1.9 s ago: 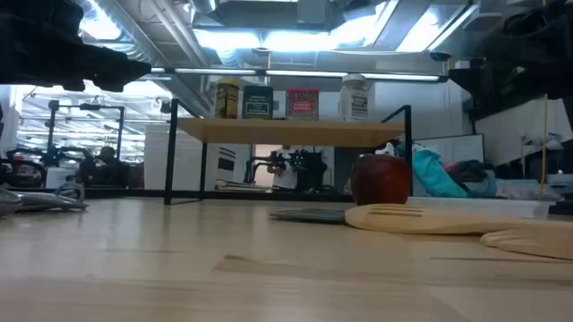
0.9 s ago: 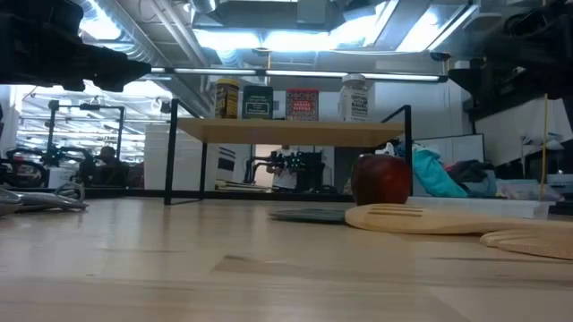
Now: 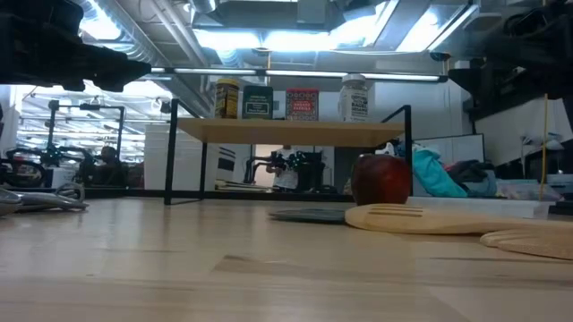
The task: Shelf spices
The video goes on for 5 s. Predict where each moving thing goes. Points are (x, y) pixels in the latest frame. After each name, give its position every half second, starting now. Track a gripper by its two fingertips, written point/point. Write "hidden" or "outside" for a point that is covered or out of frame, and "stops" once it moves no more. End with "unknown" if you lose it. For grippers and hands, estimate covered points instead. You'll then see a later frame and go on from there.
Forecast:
white-lidded bagel seasoning jar: (354, 98) (354, 98) (354, 98) (354, 98) (354, 98) (354, 98) (353, 98) (352, 98) (352, 98) (351, 81) (349, 37)
robot's left gripper: (148, 72)/(126, 67) (148, 72)/(126, 67) (148, 72)/(126, 67) (148, 72)/(126, 66) (150, 43)/(130, 23) (151, 42)/(132, 22) (151, 64)/(133, 43) (151, 65)/(133, 43) (151, 68)/(133, 47) stops
robot's right gripper: (484, 54)/(450, 80) (473, 61)/(445, 85) (471, 61)/(445, 85) (462, 61)/(442, 91) (457, 24)/(439, 53) (395, 39)/(396, 46) (368, 73)/(372, 79) (343, 102)/(343, 112) (337, 113)/(337, 121) (336, 99)/(337, 110) (330, 40)/(328, 58)

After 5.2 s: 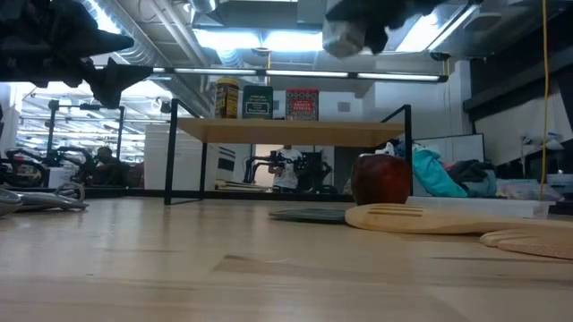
white-lidded bagel seasoning jar: (346, 15) (321, 11) (278, 113) (285, 129) (291, 146) (296, 159) (291, 157) (287, 155) (284, 155) (281, 156) (279, 157)
robot's right gripper: (325, 12)/(324, 35) (274, 27)/(287, 54) (237, 121)/(260, 147) (255, 163)/(278, 178) (252, 167)/(280, 187) (237, 134)/(270, 167) (215, 120)/(253, 155) (227, 133)/(254, 155) (232, 133)/(261, 159) (206, 115)/(247, 159) (198, 63)/(234, 117)

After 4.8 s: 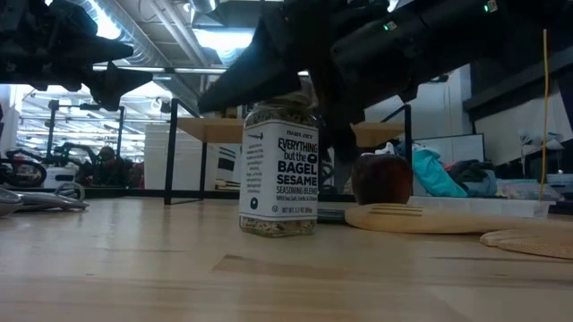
red patterned paprika tin: hidden hidden (303, 105) (303, 105) (303, 105) (303, 105) hidden hidden hidden (295, 71) (314, 29)
robot's right gripper: (202, 103)/(242, 148) outside/(246, 47) outside/(357, 14) (394, 63)/(406, 56) (354, 69)/(367, 72) (323, 88)/(331, 95) (301, 110)/(310, 116) (291, 114)/(299, 120) (291, 112)/(295, 118) (290, 79)/(293, 86) (299, 39)/(298, 50)

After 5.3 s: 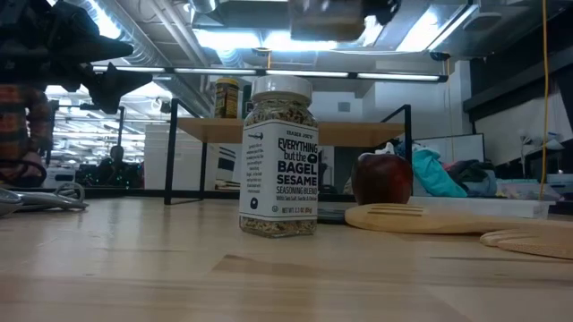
red patterned paprika tin: (325, 4) (418, 20) (446, 67) (430, 134) (421, 174) stops
robot's left gripper: (149, 81)/(132, 59) (149, 83)/(132, 57) (147, 80)/(127, 54) (147, 80)/(127, 55) (147, 80)/(127, 55) (150, 79)/(134, 53) (155, 48)/(151, 29) (156, 41)/(161, 32) (196, 61)/(203, 56) (206, 92)/(212, 87) (224, 106)/(229, 102)
robot's right gripper: outside/(323, 7) (408, 13)/(388, 44) (423, 137)/(401, 143) (399, 196)/(382, 189) (427, 201)/(384, 181) outside/(400, 43) outside/(398, 10) (358, 29)/(366, 43) (355, 24)/(361, 38) stops

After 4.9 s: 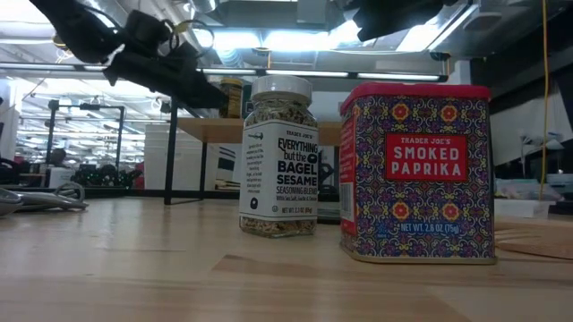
yellow-lidded spice jar: (230, 98) (235, 98) (239, 98) stops
robot's left gripper: (222, 105)/(226, 100) (232, 111)/(233, 108) (237, 108)/(240, 105) (238, 107)/(239, 106) (237, 108)/(240, 105) (235, 75)/(238, 70) (234, 71)/(237, 65) (234, 70)/(237, 65) (234, 72)/(237, 67) stops
robot's right gripper: (356, 24)/(361, 38) (354, 22)/(360, 37) (350, 15)/(357, 33) (351, 16)/(357, 34) (351, 16)/(357, 34) (350, 15)/(357, 33) (350, 10)/(355, 32) (341, 5)/(350, 28) outside/(347, 17) (414, 31)/(401, 56) (431, 84)/(426, 94)

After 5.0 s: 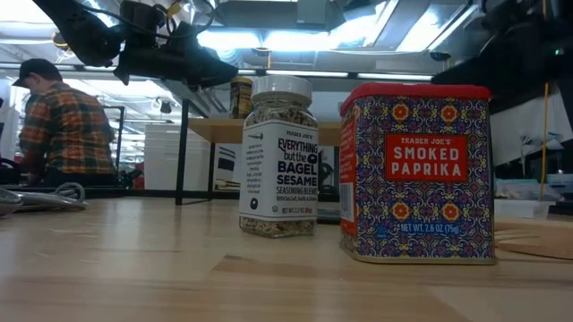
robot's left gripper: (234, 76)/(236, 71) (234, 76)/(236, 71) (234, 76)/(236, 71) (233, 78)/(236, 72) (232, 82)/(236, 75) (229, 90)/(236, 80) (233, 92)/(238, 83) (236, 99)/(244, 91) (233, 102)/(244, 96) (233, 102)/(244, 95) (237, 99)/(243, 96)
robot's right gripper: (431, 84)/(426, 94) (436, 101)/(430, 109) stops

